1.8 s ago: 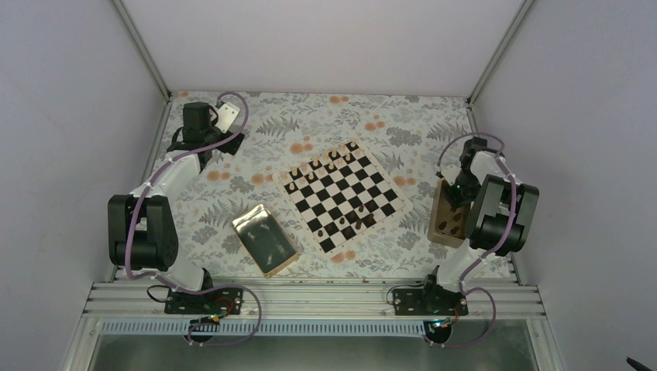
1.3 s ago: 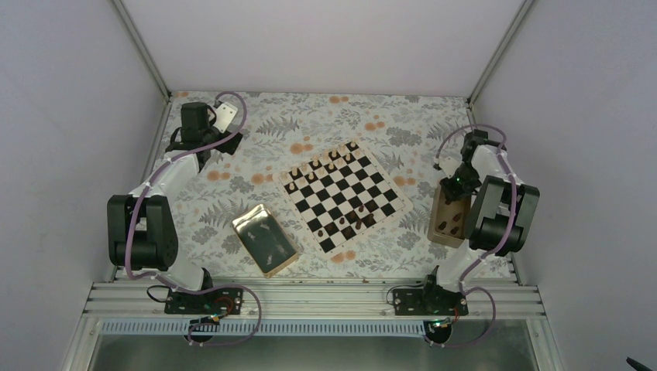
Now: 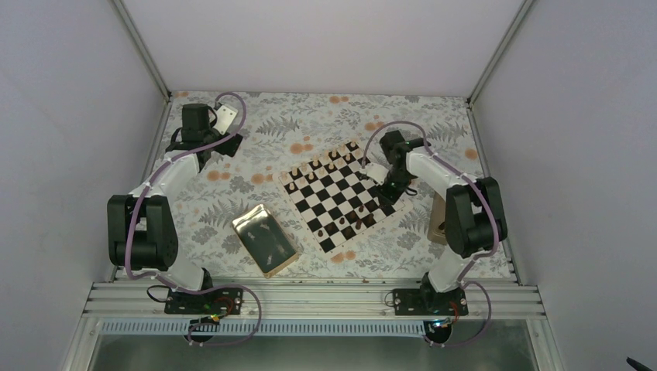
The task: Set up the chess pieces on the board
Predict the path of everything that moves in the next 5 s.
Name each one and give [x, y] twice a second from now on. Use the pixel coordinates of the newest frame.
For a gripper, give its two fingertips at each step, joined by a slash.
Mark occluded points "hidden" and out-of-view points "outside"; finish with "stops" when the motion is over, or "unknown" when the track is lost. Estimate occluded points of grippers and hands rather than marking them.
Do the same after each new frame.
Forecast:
robot's right gripper: [381, 203]/[384, 200] [375, 211]/[377, 208] [377, 214]/[379, 211] [376, 217]/[381, 210] [382, 205]/[391, 194] [404, 198]/[417, 185] [412, 204]/[428, 190] [433, 204]/[454, 192] [457, 198]/[474, 186] [446, 208]/[457, 200] [440, 230]/[452, 221]

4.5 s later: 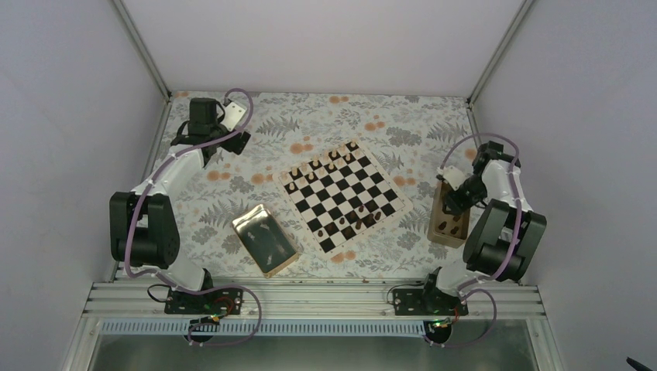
dark chess piece: [442, 225] [442, 225] [442, 225] [442, 212] [429, 188] [403, 193] [393, 201] [402, 202] [406, 203] [407, 202] [422, 214]
robot's right gripper: [445, 211]/[457, 204] [440, 229]/[452, 221] [442, 226]/[449, 221] [450, 208]/[454, 206] [430, 186]/[434, 182] [401, 199]/[404, 194] [392, 202]/[396, 197] [407, 196]/[413, 191] stops

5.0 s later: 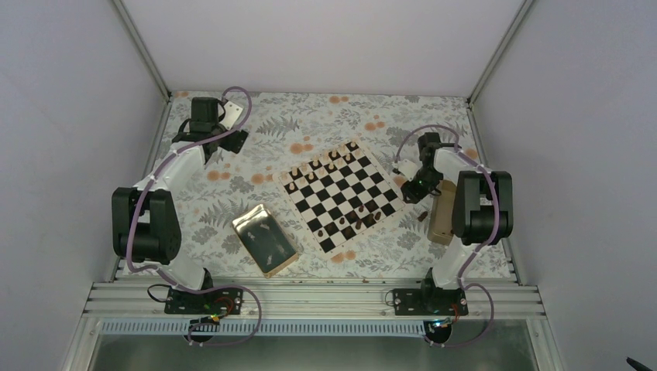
dark chess piece: [423, 215] [427, 219] [428, 220] [434, 226] [438, 230] hidden hidden [442, 232] hidden hidden [387, 204]
open gold tin box: [450, 213] [450, 213] [450, 213] [457, 214] [462, 216] stops
robot's left gripper: [217, 119]/[243, 135] [220, 119]/[246, 135] [225, 120]/[250, 137] [225, 121]/[250, 138] [226, 128]/[250, 145] [226, 128]/[250, 144] [226, 129]/[250, 145] [226, 129]/[250, 146] [225, 128]/[250, 145] [224, 127]/[249, 144] [222, 123]/[248, 139]
robot's right gripper: [406, 201]/[415, 194] [419, 205]/[428, 195] [425, 216]/[433, 206] [435, 221]/[445, 212] [434, 234]/[443, 222] [434, 238]/[441, 227] [432, 235]/[438, 225] [434, 230]/[436, 228] [418, 213]/[419, 211] [400, 194]/[402, 192] [390, 201]/[392, 199]

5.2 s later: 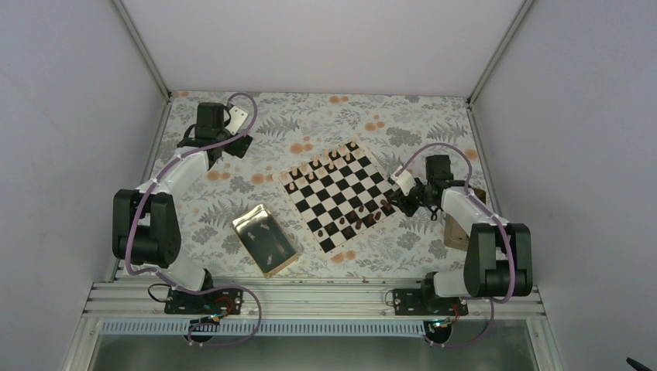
robot's right gripper: [389, 200]/[391, 198] [392, 196]/[398, 188] [389, 202]/[393, 194] [382, 207]/[387, 199] [382, 203]/[387, 195] [383, 205]/[386, 199] [383, 199]/[385, 196] [374, 188]/[376, 185] [374, 183]/[377, 180] [432, 161]/[436, 159] [460, 191]/[464, 190]

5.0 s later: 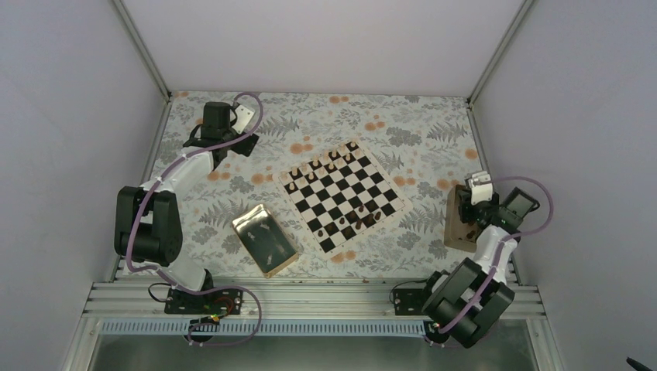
robot's right gripper: [460, 192]/[465, 191] [466, 201]/[471, 200] [464, 203]/[469, 202] [461, 204]/[467, 202] [459, 206]/[469, 201] [475, 200]/[488, 191] [463, 209]/[472, 201] [462, 210]/[471, 203] [455, 215]/[465, 208] stops

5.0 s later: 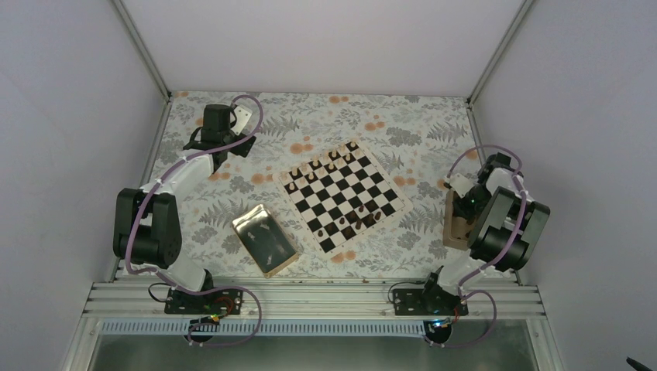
dark chess piece: [458, 213] [461, 199] [430, 190] [395, 206] [389, 207] stops
robot's right gripper: [456, 213]/[460, 210] [466, 199]/[470, 196] [428, 189]/[431, 185] [391, 205]/[393, 202] [388, 205]/[390, 201] [390, 209]/[392, 205] [388, 210]/[393, 203] [392, 200]/[398, 190] [454, 191]/[466, 183] [461, 207]/[472, 200] [465, 221]/[477, 215]

